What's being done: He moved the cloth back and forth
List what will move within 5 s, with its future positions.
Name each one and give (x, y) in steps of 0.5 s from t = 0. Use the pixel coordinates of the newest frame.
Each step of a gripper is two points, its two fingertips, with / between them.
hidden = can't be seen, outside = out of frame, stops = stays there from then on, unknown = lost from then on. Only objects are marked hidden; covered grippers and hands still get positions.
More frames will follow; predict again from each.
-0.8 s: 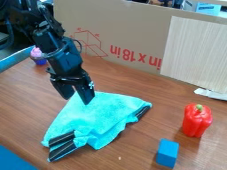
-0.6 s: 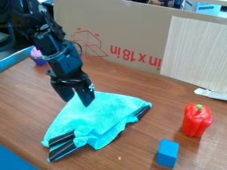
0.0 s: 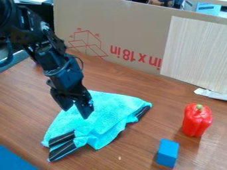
turquoise cloth with black strips: (93, 121) (94, 120) (99, 113) (106, 106) (113, 99) (117, 97) (110, 111) (103, 125) (103, 126) (120, 102) (128, 92)
black robot gripper: (67, 110)/(86, 119) (70, 113)/(90, 121) (79, 107)/(98, 113) (86, 101)/(105, 107) (92, 96)/(112, 101) (96, 94)/(115, 100) (89, 107)/(107, 117) (82, 120)/(99, 134) (84, 119)/(103, 131) (101, 97)/(121, 103) (109, 88)/(128, 93)

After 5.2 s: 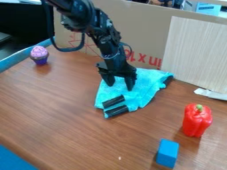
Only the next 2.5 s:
turquoise cloth with black strips: (130, 90) (115, 105) (92, 121) (76, 129) (83, 116) (96, 95)
black robot gripper: (111, 86)/(130, 91) (94, 101)/(113, 109) (71, 116)/(88, 128) (54, 124)/(71, 136) (64, 110)/(84, 116) (78, 92)/(98, 95)

